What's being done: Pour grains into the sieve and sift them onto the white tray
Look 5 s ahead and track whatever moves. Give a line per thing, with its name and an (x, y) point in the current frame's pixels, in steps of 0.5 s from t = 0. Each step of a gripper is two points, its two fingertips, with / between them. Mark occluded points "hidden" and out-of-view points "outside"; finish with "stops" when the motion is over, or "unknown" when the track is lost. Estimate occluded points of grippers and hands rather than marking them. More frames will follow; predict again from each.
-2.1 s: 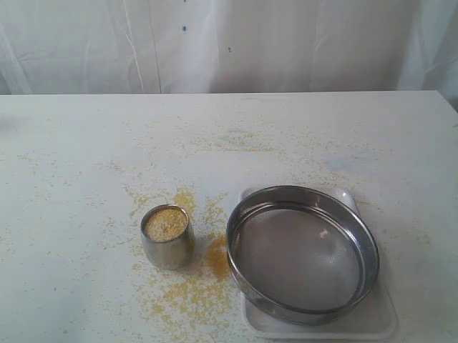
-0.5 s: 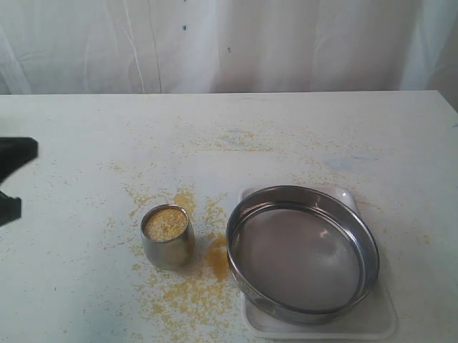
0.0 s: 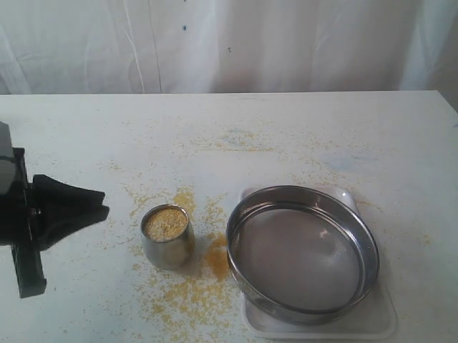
small steel cup: (167, 237) (167, 237) (168, 238) (171, 239) (173, 238) (173, 236) (172, 233) (174, 226) (180, 217) (181, 213) (180, 211)
yellow and white grains: (167, 230) (167, 230) (168, 231) (170, 231) (172, 230) (172, 229) (170, 227) (173, 221) (178, 211) (179, 208) (179, 205)
robot's left gripper: (106, 199)/(111, 215) (135, 209)/(156, 258) (148, 174)/(172, 232) (174, 187)/(194, 239) (175, 162)/(198, 211) (182, 188)/(198, 240) (180, 208)/(196, 257) (180, 212)/(201, 258) (183, 206)/(208, 243) (190, 210)/(210, 245) (188, 206)/(209, 239)

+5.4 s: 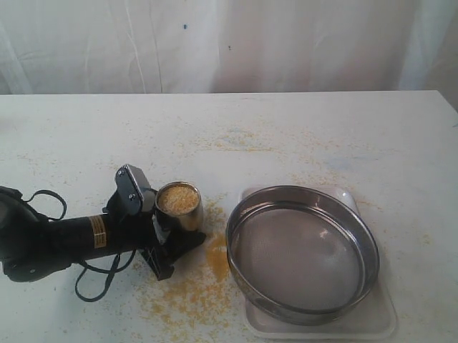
small steel cup: (180, 209) (174, 176) (193, 145) (241, 165) (260, 176) (276, 186) (276, 199) (289, 183) (290, 179) (294, 169) (295, 165)
yellow and white grains: (178, 204) (172, 169) (189, 136) (239, 156) (262, 169) (283, 183) (287, 202) (302, 201) (305, 238) (308, 256) (312, 261)
robot's left gripper: (185, 202)/(207, 235) (180, 170)/(205, 201) (196, 137)/(225, 165) (260, 168)/(296, 204) (256, 163)/(293, 202) (264, 170)/(288, 221) (270, 177)/(278, 233) (291, 149)/(286, 206) (295, 148)/(279, 202) (309, 131)/(293, 180) (316, 130)/(289, 170)

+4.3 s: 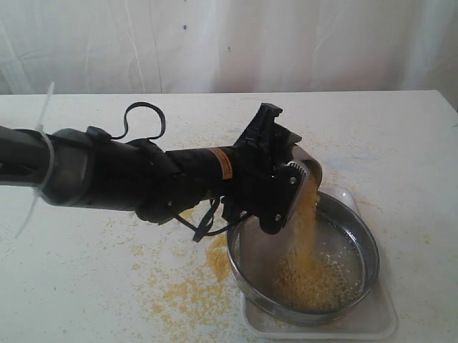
small steel cup: (293, 171) (294, 167) (291, 166) (279, 172) (264, 177) (268, 184) (277, 197) (278, 206) (282, 197) (303, 165) (312, 146)
robot's left gripper: (299, 132)/(285, 184) (318, 133)/(294, 176) (306, 136)/(275, 171) (299, 146)/(260, 177) (293, 151)/(245, 168) (301, 155)/(253, 170) (316, 179)/(264, 187) (325, 179)/(272, 185) (321, 169)/(269, 176) (334, 130)/(298, 170) (317, 100)/(303, 153)

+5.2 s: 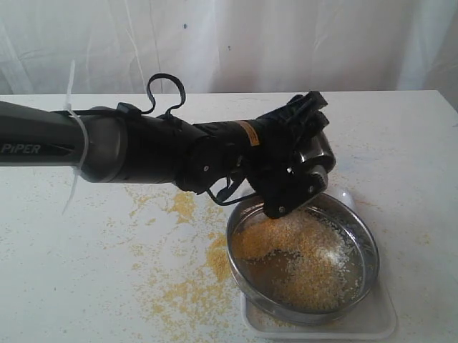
small steel cup: (309, 150) (320, 196) (301, 168) (263, 99) (171, 125) (132, 145) (129, 159) (126, 171) stops
robot's left gripper: (329, 112)/(293, 151) (356, 170)/(301, 178) (347, 119)/(306, 157) (234, 76)/(254, 128) (121, 119)/(162, 144) (113, 163)/(151, 178) (121, 165)/(157, 182) (118, 166)/(156, 180) (117, 138)/(162, 157) (34, 41)/(75, 44) outside

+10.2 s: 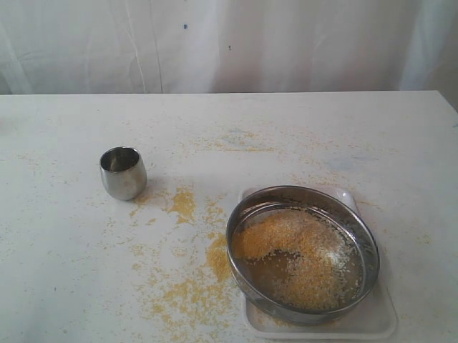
round metal sieve: (303, 254) (303, 254) (303, 254) (303, 254) (303, 254) (303, 254) (309, 245) (318, 233) (325, 224) (320, 220) (317, 217)
yellow and white grains: (301, 257) (301, 257) (301, 257) (301, 257) (301, 257) (301, 257) (304, 252) (311, 246) (316, 241) (313, 240) (311, 239)
robot's right gripper: outside outside (414, 199)/(414, 199) (374, 236)/(398, 234) (356, 235)/(387, 236) (352, 249)/(378, 251) (365, 252)/(367, 252) (368, 231)/(371, 231) (374, 220)/(376, 220) (369, 221)/(372, 221) (369, 217)/(372, 218)

